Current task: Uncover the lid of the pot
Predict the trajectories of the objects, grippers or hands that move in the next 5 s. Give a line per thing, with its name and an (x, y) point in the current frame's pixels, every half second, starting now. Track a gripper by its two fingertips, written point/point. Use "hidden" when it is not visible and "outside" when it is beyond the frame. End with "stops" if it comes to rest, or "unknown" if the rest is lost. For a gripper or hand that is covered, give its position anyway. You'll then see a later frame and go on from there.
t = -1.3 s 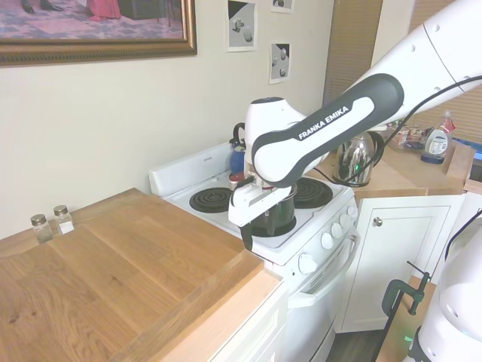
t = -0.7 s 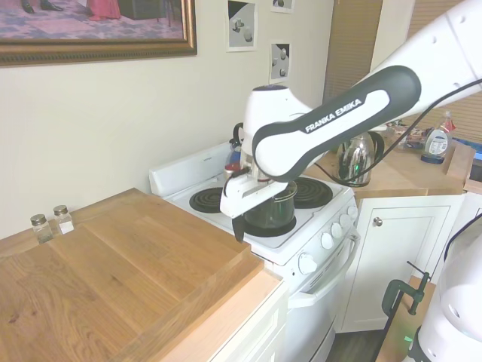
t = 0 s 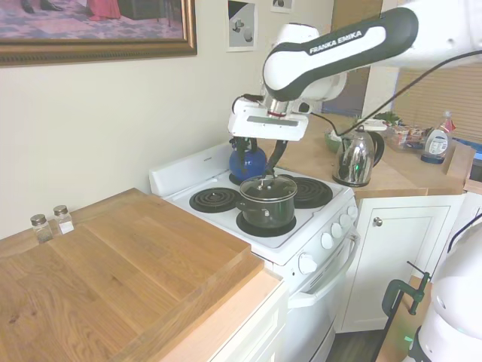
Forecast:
glass pot lid: (268, 187) (268, 187) (268, 187) (268, 187) (269, 187) (270, 181) (256, 166) (208, 163) (165, 186) (159, 217) (163, 233)
robot gripper: (244, 173)/(264, 176) (248, 173)/(273, 175) (253, 173)/(279, 175) (259, 179)/(273, 179) (264, 179)/(271, 179) (267, 173)/(272, 173) (253, 157)/(258, 157) (203, 153)/(209, 152) (160, 177)/(166, 176) (155, 210)/(161, 208) (159, 226)/(165, 224)

